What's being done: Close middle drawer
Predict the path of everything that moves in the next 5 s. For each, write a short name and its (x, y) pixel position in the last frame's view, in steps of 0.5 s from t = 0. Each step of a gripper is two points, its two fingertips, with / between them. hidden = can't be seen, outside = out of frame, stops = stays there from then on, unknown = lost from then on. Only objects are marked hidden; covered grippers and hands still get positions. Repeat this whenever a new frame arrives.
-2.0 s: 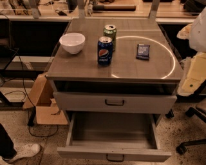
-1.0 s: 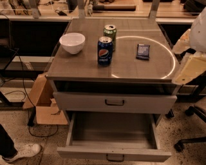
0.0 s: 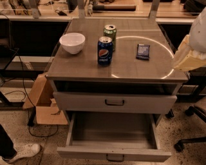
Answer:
robot gripper: (173, 67)/(172, 64) (171, 88)/(170, 84) (169, 102)/(168, 98) (167, 112)/(167, 109) (166, 123)/(166, 120) (163, 136)/(163, 133) (161, 150)/(160, 146) (157, 157)/(156, 154) (153, 163)/(153, 160) (152, 164)/(152, 162) (152, 164)/(152, 164)

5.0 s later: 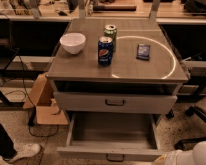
robot gripper: (152, 164)/(152, 164) (149, 164)/(149, 164) (147, 164)/(147, 164) (143, 164)/(143, 164) (137, 164)/(137, 162) (133, 164)/(134, 161) (133, 164)/(134, 162) (131, 164)/(132, 161) (127, 161)/(129, 159) (127, 161)/(129, 158) (124, 163)/(135, 152)

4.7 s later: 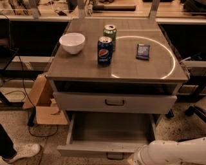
gray drawer with black handle: (114, 136) (114, 132) (114, 131) (114, 131) (114, 131) (114, 131) (114, 131) (114, 131) (114, 131) (114, 130) (114, 129)
robot gripper: (127, 160)/(129, 158) (123, 164)/(138, 150) (121, 164)/(141, 147) (121, 164)/(142, 147) (122, 163)/(138, 149) (124, 161)/(134, 152) (126, 158)/(129, 155) (124, 155)/(126, 153) (121, 152)/(123, 150) (120, 150)/(121, 147) (118, 148)/(120, 145)

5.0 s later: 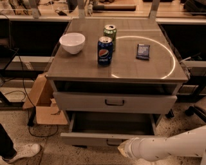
gray drawer with black handle: (114, 129) (114, 128) (114, 127) (114, 126) (114, 126) (114, 126) (114, 126) (114, 126) (114, 126) (114, 125) (114, 124)
robot gripper: (118, 148)/(120, 145) (115, 153)/(125, 141) (112, 158)/(130, 137) (111, 161)/(133, 135) (112, 156)/(128, 138) (117, 150)/(122, 144) (119, 144)/(121, 142) (121, 139)/(122, 137) (121, 139)/(122, 137) (120, 139)/(122, 136) (116, 145)/(128, 131)

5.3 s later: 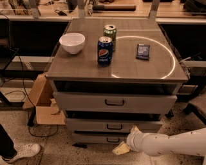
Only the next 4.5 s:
robot gripper: (113, 151)/(135, 126) (114, 149)/(132, 127) (117, 142)/(126, 131) (120, 138)/(121, 136) (119, 137)/(120, 135) (118, 135)/(119, 133) (117, 135)/(118, 133) (117, 133)/(118, 132) (119, 135)/(120, 133) (122, 138)/(123, 136)

